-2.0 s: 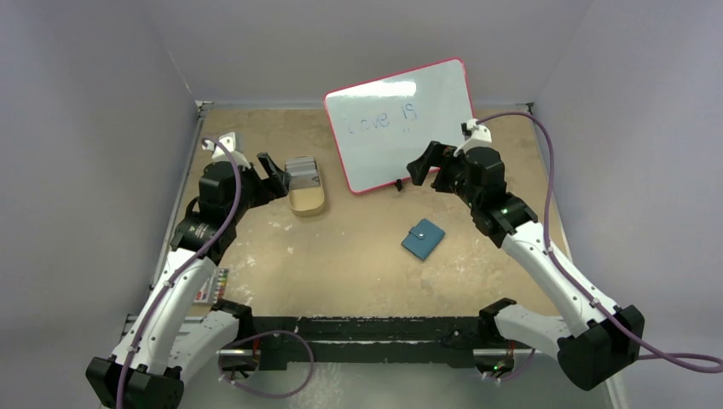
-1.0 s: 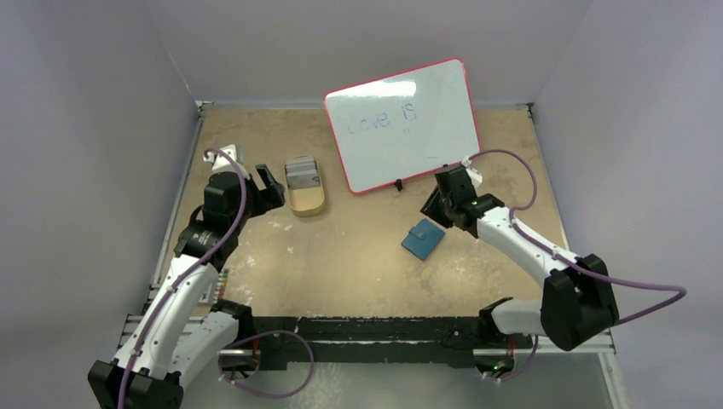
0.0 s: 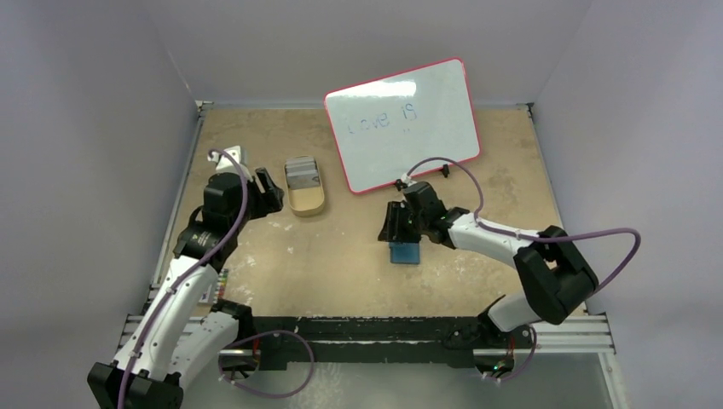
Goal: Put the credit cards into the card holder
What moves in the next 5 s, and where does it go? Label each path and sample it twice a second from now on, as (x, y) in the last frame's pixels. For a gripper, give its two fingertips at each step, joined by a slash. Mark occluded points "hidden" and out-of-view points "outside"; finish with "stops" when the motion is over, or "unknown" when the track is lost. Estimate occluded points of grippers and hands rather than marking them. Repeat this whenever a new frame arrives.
blue card holder: (404, 245) (404, 245) (404, 245) (398, 244) (380, 228) (364, 213) (360, 210) (361, 210) (358, 215) (351, 228) (341, 237)
robot's left gripper: (259, 196)/(281, 191) (275, 196)/(293, 193) (283, 199)/(299, 195) (291, 200)/(302, 198) (314, 200)/(322, 197) (344, 215)/(354, 213) (347, 213)/(360, 212) (355, 211)/(358, 211) (346, 211)/(348, 211) (336, 215)/(337, 215) (345, 219)/(346, 219)
robot's right gripper: (380, 237)/(392, 238) (394, 226)/(405, 228) (408, 240)/(418, 241) (407, 241)/(410, 241) (390, 221)/(390, 221) (372, 209)/(372, 209) (367, 206)/(367, 206) (365, 207)/(365, 207) (365, 211)/(365, 211) (368, 226)/(375, 228) (369, 227)/(383, 229)

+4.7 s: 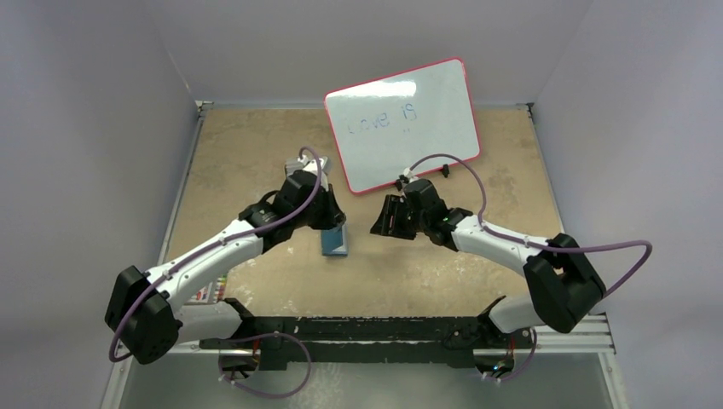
blue card holder: (334, 237) (347, 236) (347, 237) (341, 238) (346, 237) (356, 235) stops
robot's left gripper: (343, 217)/(345, 217) (333, 220)/(335, 220) (308, 232)/(310, 231) (300, 235)/(302, 235) (302, 238)/(304, 238) (312, 238)/(324, 236) (341, 231)/(352, 230) (333, 246)/(342, 245) (331, 240)/(341, 239) (337, 231)/(350, 228) (341, 236)/(344, 235)
robot's right gripper: (372, 230)/(385, 232) (363, 229)/(375, 231) (356, 234)/(366, 236) (355, 235)/(362, 236) (360, 234)/(360, 234) (374, 232)/(374, 232) (374, 231)/(376, 231) (376, 236)/(381, 236) (378, 237)/(383, 237) (376, 237)/(385, 237) (377, 222)/(390, 222)

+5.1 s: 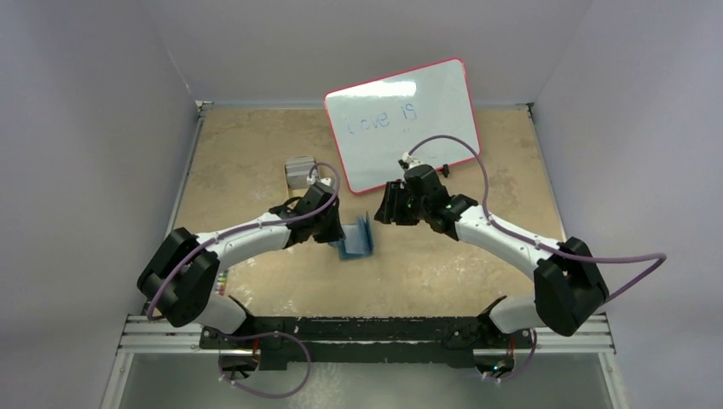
robot's left gripper: (343, 236)/(344, 236) (353, 226)/(354, 226) (351, 226)/(355, 225) (351, 216)/(360, 213) (310, 214)/(321, 209) (315, 233)/(325, 228) (322, 233)/(336, 227) (325, 238)/(339, 232) (332, 233)/(346, 226) (331, 237)/(342, 231) (337, 234)/(348, 229)
robot's right gripper: (376, 217)/(389, 217) (370, 211)/(380, 212) (362, 223)/(378, 223) (369, 225)/(388, 224) (345, 229)/(370, 225) (359, 233)/(369, 231) (378, 226)/(378, 226) (385, 234)/(385, 234) stops

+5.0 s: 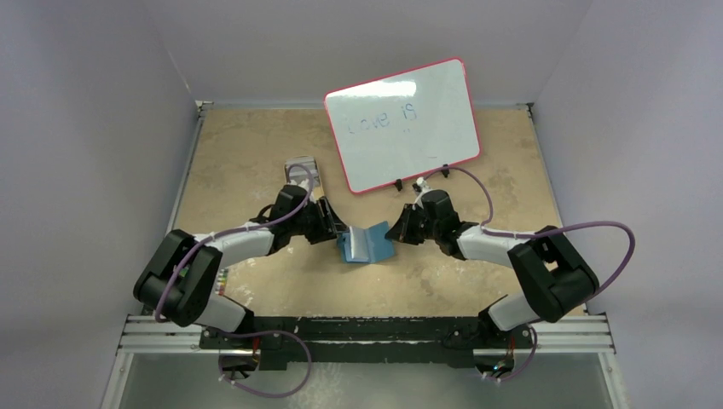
robot's left gripper: (337, 234)/(348, 229) (348, 233)/(349, 232) (346, 228)/(347, 228) (346, 230)/(348, 229) (338, 237)/(339, 236) (333, 237)/(334, 236) (340, 238)/(342, 238) (347, 236)/(348, 235) (344, 240)/(352, 236) (305, 192)/(325, 191) (281, 167)/(307, 176)
robot's right gripper: (386, 235)/(386, 235) (384, 237)/(390, 238) (363, 213)/(378, 214) (349, 230)/(366, 230) (361, 237)/(373, 237) (367, 241)/(377, 240) (359, 225)/(365, 225) (352, 239)/(363, 239) (364, 246)/(377, 246) (366, 243)/(380, 243) (368, 244)/(382, 243)

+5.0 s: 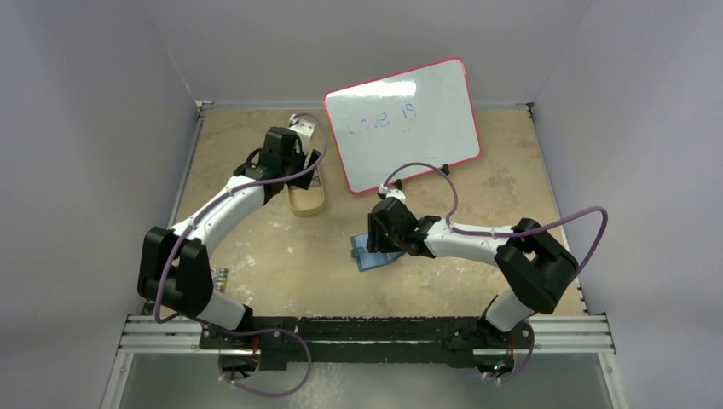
grey credit card: (304, 180) (304, 180) (304, 180) (304, 180) (304, 179) (304, 177) (305, 174) (305, 172) (306, 169) (332, 183) (362, 200)
robot's left gripper: (281, 166)/(307, 175) (284, 168)/(300, 188) (286, 167)/(298, 189) (289, 158)/(300, 179) (291, 160)/(300, 180) (293, 162)/(299, 175) (294, 164)/(298, 172) (296, 168)/(297, 170) (298, 168)/(298, 169) (311, 156)/(312, 157) (355, 205)/(356, 205)
robot's right gripper: (369, 245)/(383, 244) (370, 247)/(384, 246) (370, 247)/(384, 246) (370, 247)/(384, 246) (371, 248)/(385, 246) (371, 247)/(385, 246) (370, 247)/(384, 246) (370, 247)/(384, 246) (369, 245)/(383, 244) (376, 238)/(386, 237) (385, 241)/(392, 241)

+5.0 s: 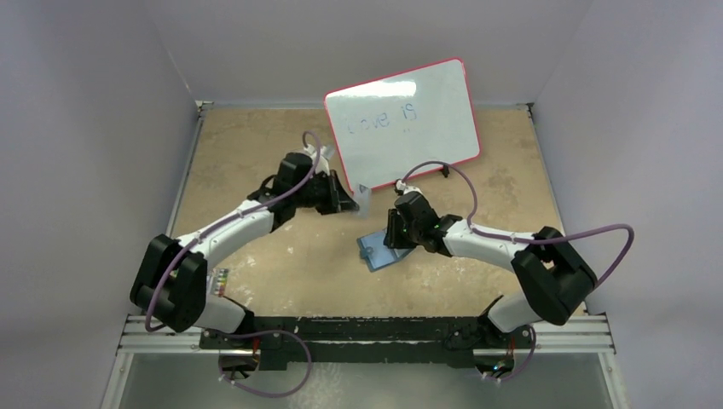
grey credit card: (363, 200) (366, 228) (357, 244) (354, 246) stops
robot's left gripper: (356, 206)/(357, 206) (375, 240)/(375, 240) (353, 251)/(354, 251) (351, 251)/(352, 251) stops
robot's right gripper: (385, 242)/(392, 241) (384, 243)/(388, 243) (385, 243)/(389, 243) (379, 237)/(394, 236) (369, 244)/(386, 240) (374, 240)/(382, 239) (383, 240)/(388, 239) (374, 243)/(383, 242) (369, 245)/(382, 243) (368, 246)/(382, 243) (375, 243)/(376, 243)

